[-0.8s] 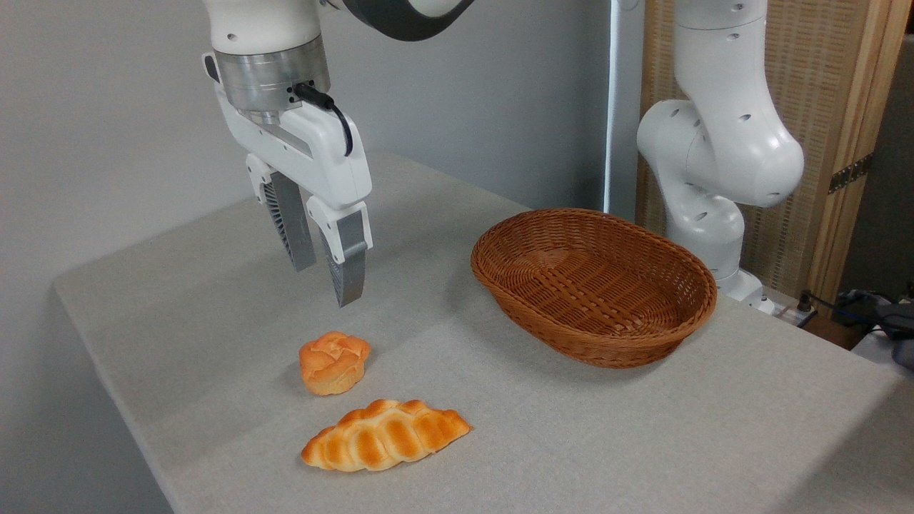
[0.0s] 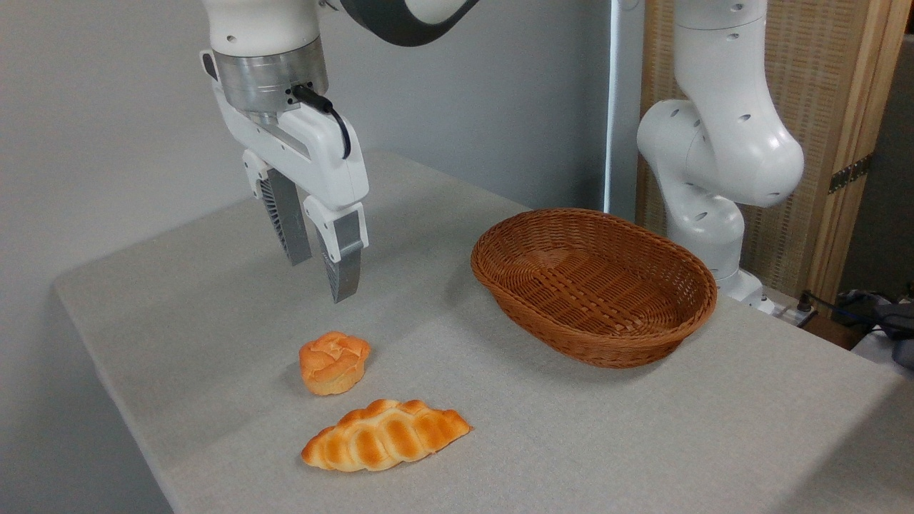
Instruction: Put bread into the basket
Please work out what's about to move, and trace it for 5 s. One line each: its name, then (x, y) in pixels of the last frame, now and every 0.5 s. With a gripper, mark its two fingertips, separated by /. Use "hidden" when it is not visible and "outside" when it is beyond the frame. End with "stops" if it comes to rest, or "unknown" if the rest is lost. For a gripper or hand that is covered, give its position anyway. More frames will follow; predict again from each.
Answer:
small round knotted bun: (334, 363) (334, 363) (334, 363) (334, 363) (334, 363) (333, 360) (332, 361) (328, 340) (377, 256) (473, 231) (508, 239)
white gripper with gray fingers: (344, 297)/(300, 261) (326, 321)/(284, 283) (330, 346)/(305, 305) (334, 365)/(321, 322) (336, 372)/(329, 331) (338, 375)/(331, 336) (336, 369)/(331, 345) (332, 343)/(329, 324) (383, 257)/(378, 240) (477, 233)/(473, 217) (511, 245)/(506, 227)

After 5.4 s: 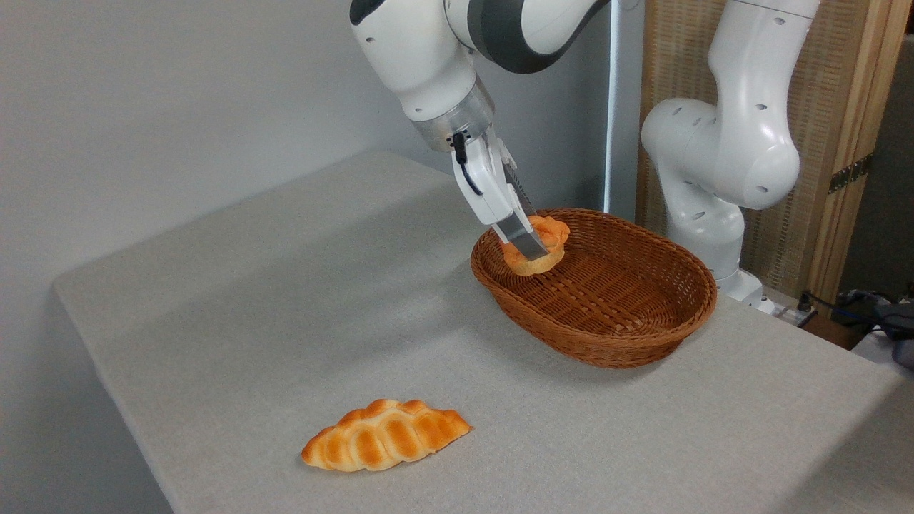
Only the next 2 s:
small round knotted bun: (536, 246) (539, 275) (547, 287) stops
white gripper with gray fingers: (538, 256)/(533, 236) (538, 259)/(529, 224) (509, 258)/(502, 218) (446, 267)/(430, 229) (374, 282)/(341, 249)

